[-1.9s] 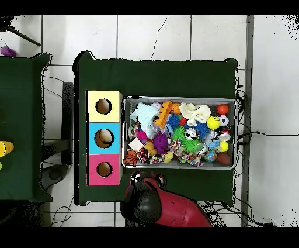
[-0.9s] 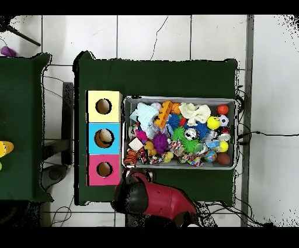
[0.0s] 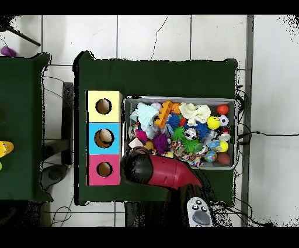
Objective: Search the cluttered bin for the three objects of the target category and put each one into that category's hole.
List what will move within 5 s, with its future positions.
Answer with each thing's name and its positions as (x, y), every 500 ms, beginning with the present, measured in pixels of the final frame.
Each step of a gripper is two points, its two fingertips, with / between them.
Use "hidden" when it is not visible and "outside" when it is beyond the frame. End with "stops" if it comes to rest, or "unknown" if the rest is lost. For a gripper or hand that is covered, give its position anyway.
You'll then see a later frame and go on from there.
orange toy brick: (164, 114) (164, 114) (164, 114) (164, 114) (164, 114) (164, 114) (162, 117) (159, 120) (158, 121) (158, 124) (158, 125)
gripper: (139, 150)/(148, 150) (139, 137)/(148, 137) (139, 125)/(149, 125) (149, 119)/(159, 120) (163, 117)/(172, 119) (159, 118)/(168, 119) (149, 125)/(158, 126) (147, 128)/(156, 129) (147, 129)/(156, 129) (148, 132)/(157, 133) (150, 137)/(160, 138)

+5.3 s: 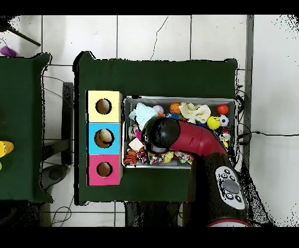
gripper: (150, 137)/(160, 138) (150, 136)/(159, 136) (144, 133)/(153, 134) (138, 133)/(148, 133) (138, 131)/(147, 132) (138, 131)/(148, 131) (143, 129)/(152, 129) (152, 129)/(162, 130) (152, 131)/(161, 132) (149, 133)/(158, 134) (147, 134)/(157, 134)

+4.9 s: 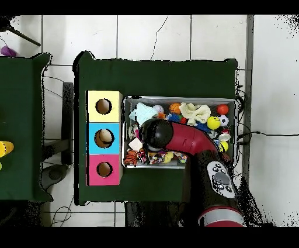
orange toy brick: (158, 125) (159, 125) (158, 125) (157, 124) (156, 123) (153, 123) (153, 123) (156, 124) (158, 124) stops
gripper: (148, 134)/(157, 134) (147, 132)/(156, 132) (147, 131)/(155, 132) (145, 131)/(154, 132) (142, 129)/(151, 129) (145, 129)/(145, 129) (145, 129)/(145, 129) (146, 128)/(146, 128) (156, 131)/(156, 131) (164, 131)/(164, 131) (160, 130)/(160, 130)

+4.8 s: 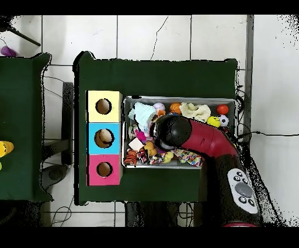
gripper: (163, 131)/(163, 131) (155, 130)/(155, 130) (150, 129)/(150, 129) (147, 128)/(147, 128) (149, 118)/(149, 118) (146, 110)/(156, 111) (147, 108)/(156, 108) (146, 109)/(156, 110) (142, 118)/(152, 118) (141, 121)/(151, 121) (141, 121)/(151, 121)

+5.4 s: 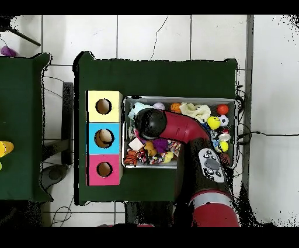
gripper: (144, 121)/(153, 122) (149, 121)/(158, 122) (149, 121)/(158, 122) (146, 120)/(155, 120) (145, 120)/(154, 121) (148, 121)/(150, 121) (149, 121)/(149, 121) (148, 121)/(149, 121) (143, 128)/(144, 128) (138, 143)/(139, 143) (129, 157)/(129, 157)

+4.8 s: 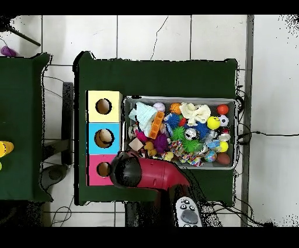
gripper: (135, 149)/(136, 149) (125, 160)/(125, 160) (122, 162)/(122, 162) (117, 166)/(118, 166) (117, 175)/(117, 175) (118, 172)/(118, 172) (118, 158)/(118, 158) (118, 144)/(119, 144) (115, 137)/(116, 137) (109, 129)/(109, 129) (104, 122)/(105, 122)

